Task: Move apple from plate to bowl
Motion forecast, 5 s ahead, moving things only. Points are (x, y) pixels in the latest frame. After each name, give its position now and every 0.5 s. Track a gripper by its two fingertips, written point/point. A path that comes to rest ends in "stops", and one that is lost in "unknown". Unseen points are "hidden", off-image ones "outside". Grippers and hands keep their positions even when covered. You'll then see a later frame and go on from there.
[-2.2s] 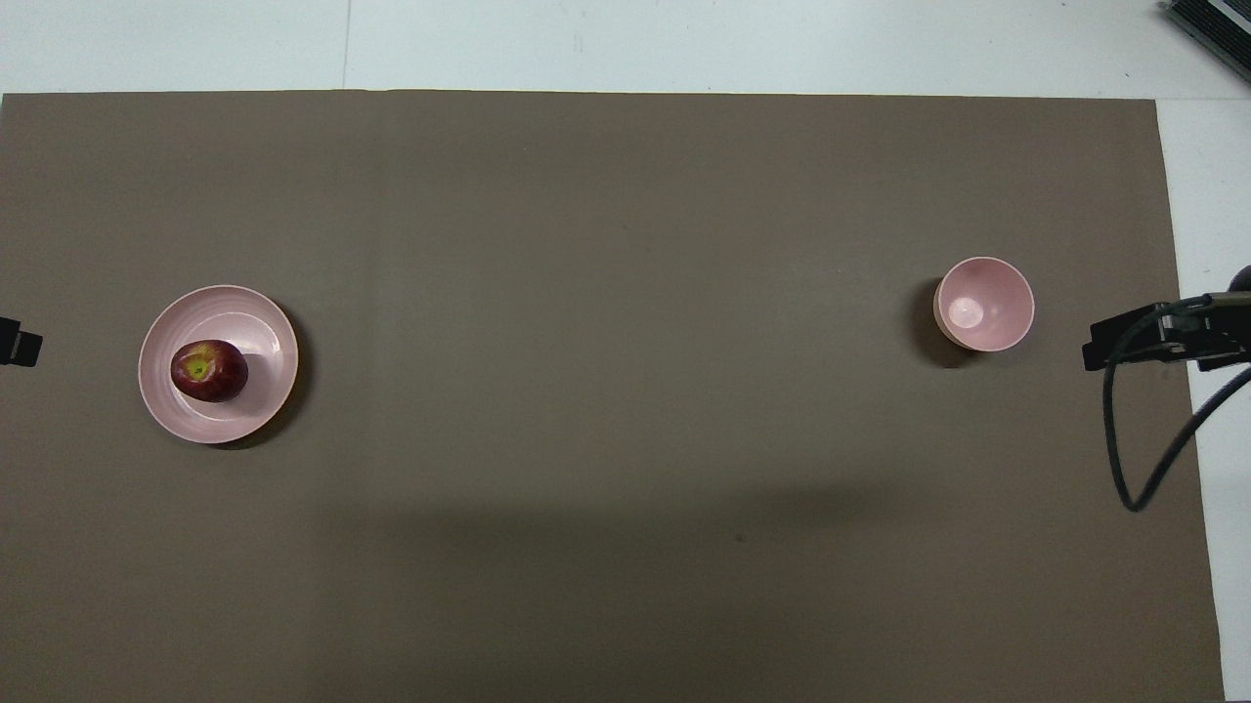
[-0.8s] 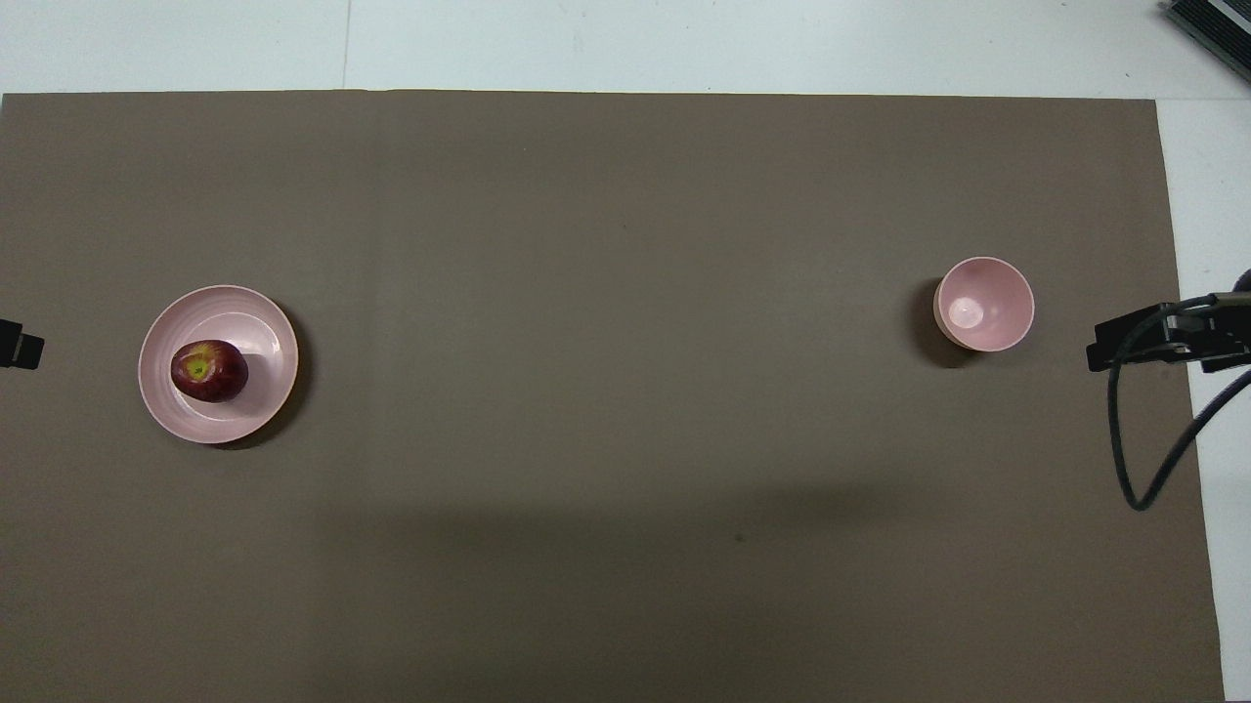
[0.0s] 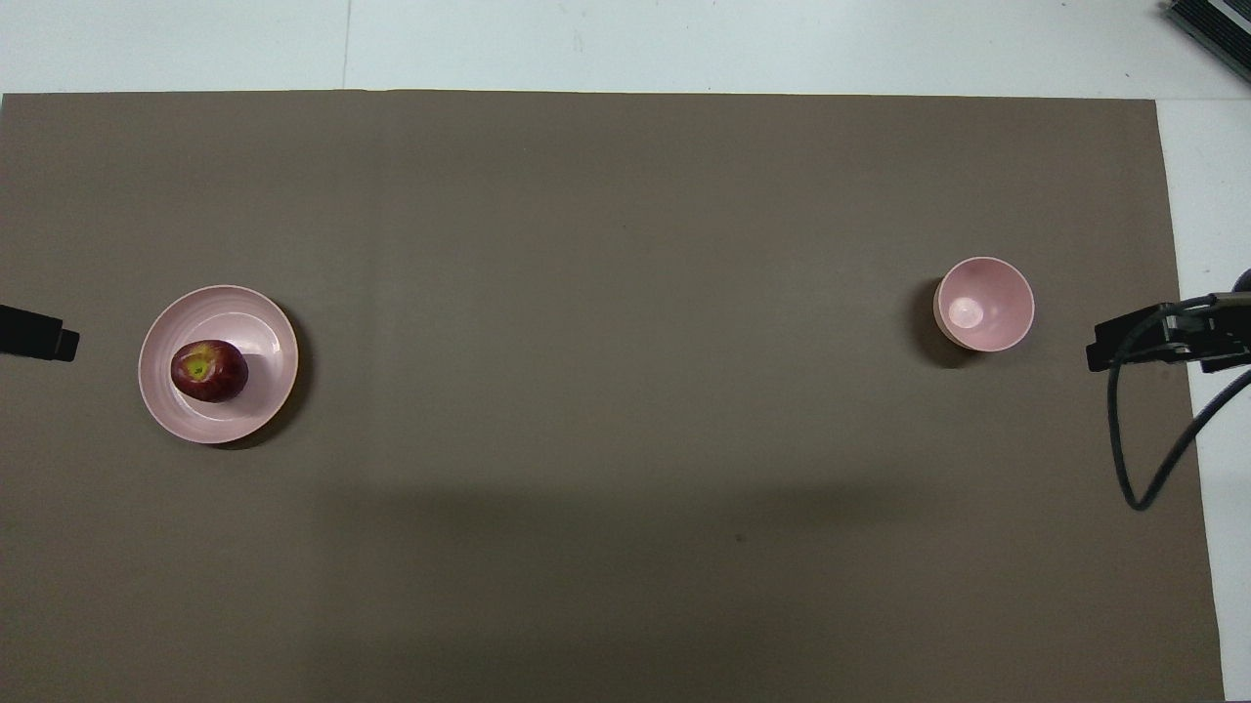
red apple: (209, 369) (209, 369) (209, 369) (209, 369) (209, 369) (209, 369) (234, 362) (293, 347) (381, 330) (471, 317) (503, 323)
robot's left gripper: (87, 338)/outside (150, 330)/(56, 318) (190, 353)/(108, 338) (217, 360)/(141, 347) (236, 364)/(163, 353) (235, 372)/(177, 364) (238, 365)/(179, 357) (304, 341)/(247, 337) (417, 322)/(374, 333) (490, 298)/(452, 317) (534, 317)/(494, 337)
robot's right gripper: (1202, 360)/(1096, 359) (1202, 360)/(1096, 359) (1182, 353)/(1079, 350) (1057, 339)/(970, 317) (961, 338)/(889, 297) (874, 341)/(822, 282) (750, 327)/(723, 255) (635, 316)/(630, 237) (550, 338)/(552, 258) (527, 373)/(527, 292) (518, 378)/(517, 295)

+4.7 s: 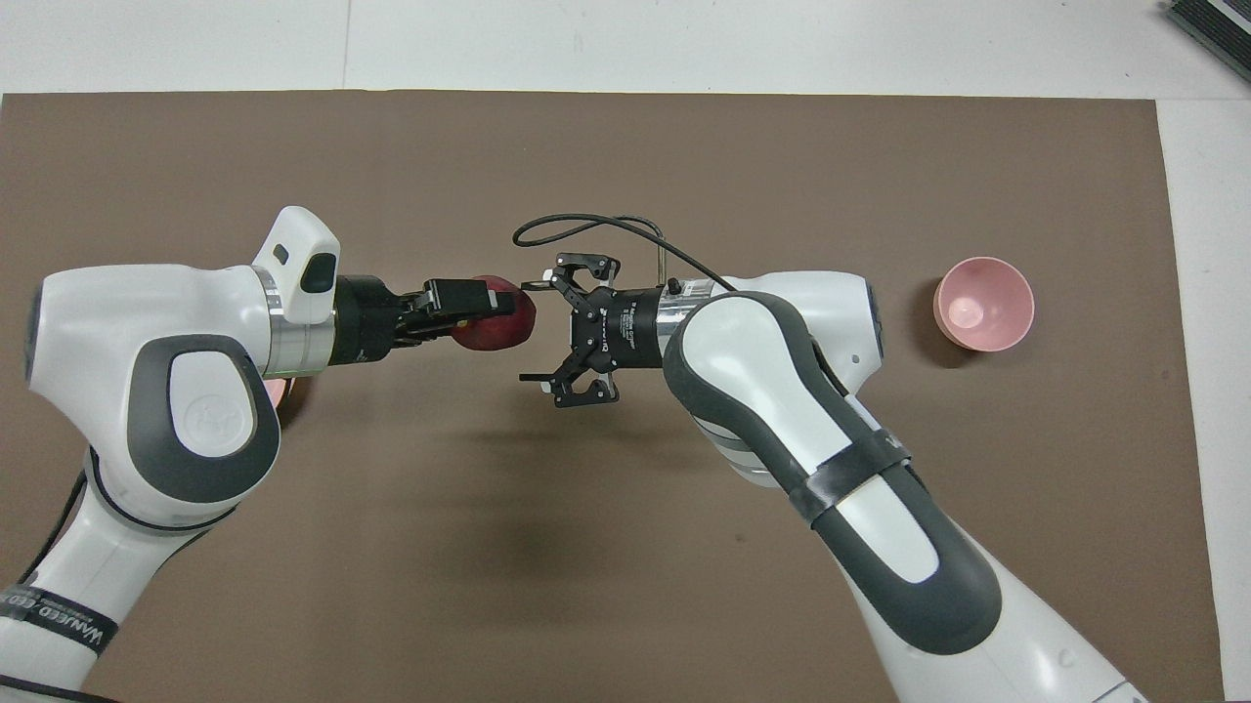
red apple: (493, 314) (511, 329) (524, 340) (525, 339) (575, 312) (701, 273) (838, 255) (932, 252) (978, 295) stops
robot's left gripper: (508, 302)/(469, 321) (542, 323)/(502, 344) (545, 328)/(503, 349) (535, 348)/(483, 369) (388, 360)/(322, 368) (232, 311)/(142, 304) (78, 306)/outside (50, 318)/outside (46, 356)/outside stops
robot's right gripper: (526, 371)/(526, 289) (512, 372)/(512, 301) (512, 372)/(510, 307) (527, 366)/(523, 302) (621, 312)/(610, 251) (734, 282)/(701, 236) (873, 251)/(827, 228) (979, 268)/(928, 262) (1005, 287)/(952, 287) (1017, 289)/(949, 290) (1066, 284)/(989, 285)

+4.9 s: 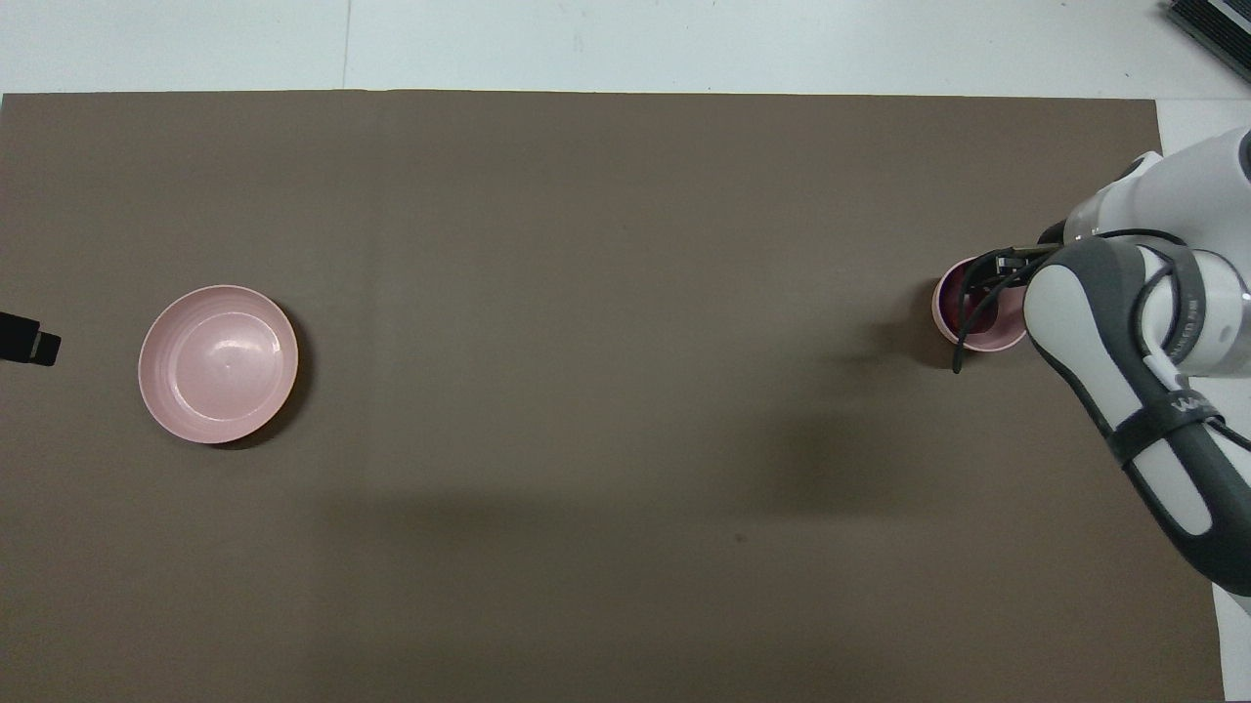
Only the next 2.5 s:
robot's right gripper: (1060, 282)/(984, 284) (1142, 309)/(1052, 308) (1232, 327)/(1126, 322) (1229, 337)/(1122, 334) (1226, 333)/(1119, 330) unknown

